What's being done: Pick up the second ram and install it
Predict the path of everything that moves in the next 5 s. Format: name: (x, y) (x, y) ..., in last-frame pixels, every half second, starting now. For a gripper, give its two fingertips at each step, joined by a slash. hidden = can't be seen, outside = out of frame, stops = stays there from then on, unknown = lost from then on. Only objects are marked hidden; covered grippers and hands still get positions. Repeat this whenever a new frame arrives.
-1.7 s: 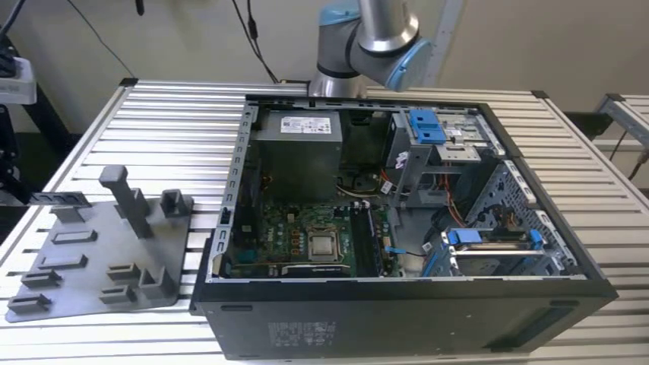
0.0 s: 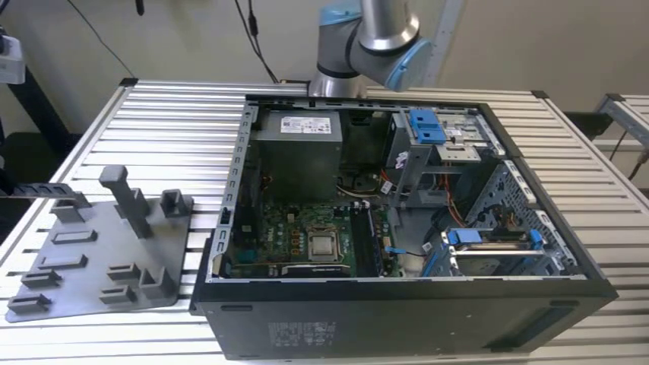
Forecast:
RAM stick: (15, 191) (13, 190) (11, 189) (8, 188) (4, 182) (4, 177) (4, 172) (2, 165) (1, 159) stops
gripper: (6, 191)/(4, 195) (5, 190)/(2, 193) (2, 189)/outside outside outside outside outside outside outside outside outside

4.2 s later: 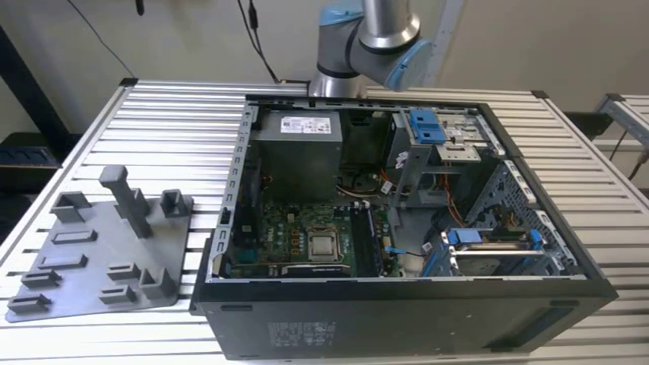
RAM stick: (0, 156) (0, 156) (5, 156) (12, 156) (27, 156) (41, 156) (56, 156) (69, 156) (82, 156) (95, 156) (111, 156)
gripper: outside outside outside (8, 158)/(6, 161) (23, 158)/(20, 161) (38, 158)/(35, 161) (53, 158)/(50, 161) (67, 158)/(65, 161) (80, 157)/(78, 161) (94, 157)/(92, 161) (108, 157)/(106, 161)

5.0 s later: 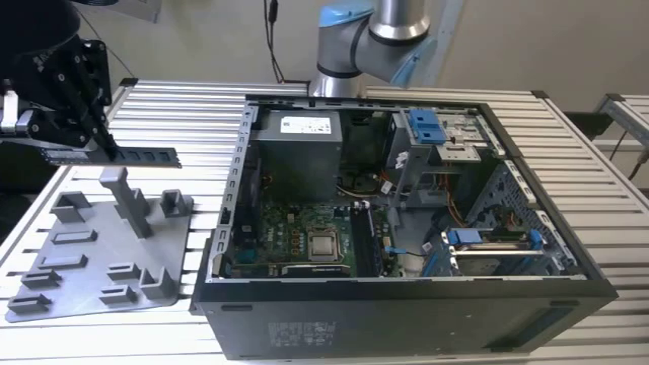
RAM stick: (111, 156) (124, 156) (139, 156) (156, 156) (173, 156) (192, 156) (212, 156) (233, 156) (253, 156) (268, 156) (285, 156)
gripper: (108, 157)/(106, 161) (124, 157)/(122, 161) (142, 157)/(141, 161) (158, 157)/(157, 160) (173, 157)/(172, 160) (191, 157)/(190, 160) (210, 157)/(210, 160) (231, 156)/(230, 160) (252, 156)/(251, 160) (268, 156)/(268, 159) (284, 156)/(284, 159)

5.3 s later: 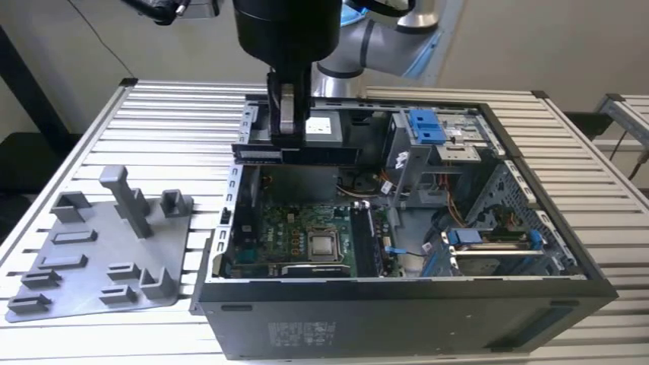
RAM stick: (297, 155) (313, 155) (330, 155) (349, 155) (366, 155) (384, 155) (401, 155) (403, 150) (400, 143) (398, 137) (395, 130)
gripper: (294, 155)/(294, 159) (309, 155)/(309, 158) (326, 154)/(327, 157) (345, 154)/(345, 157) (366, 154)/(366, 157) (383, 153)/(384, 156) (398, 153)/(399, 156) (400, 153)/(401, 156) (398, 149)/(399, 152) (393, 139)/(393, 142) (389, 128)/(390, 131)

